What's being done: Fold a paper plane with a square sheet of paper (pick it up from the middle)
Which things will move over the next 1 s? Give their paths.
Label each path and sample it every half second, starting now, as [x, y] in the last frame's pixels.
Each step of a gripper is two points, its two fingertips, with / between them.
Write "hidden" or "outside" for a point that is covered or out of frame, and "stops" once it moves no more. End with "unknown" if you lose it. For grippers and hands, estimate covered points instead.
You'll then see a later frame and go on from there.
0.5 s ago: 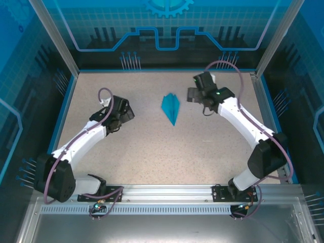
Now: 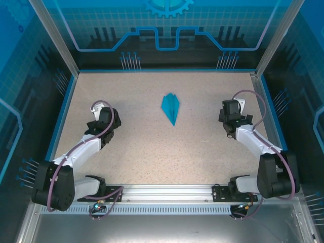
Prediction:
robot's left gripper: [94, 123]/[112, 116] [103, 116]/[121, 114] [105, 113]/[121, 112]
robot's right gripper: [227, 114]/[246, 118] [217, 112]/[235, 113] [211, 113]/[229, 112]

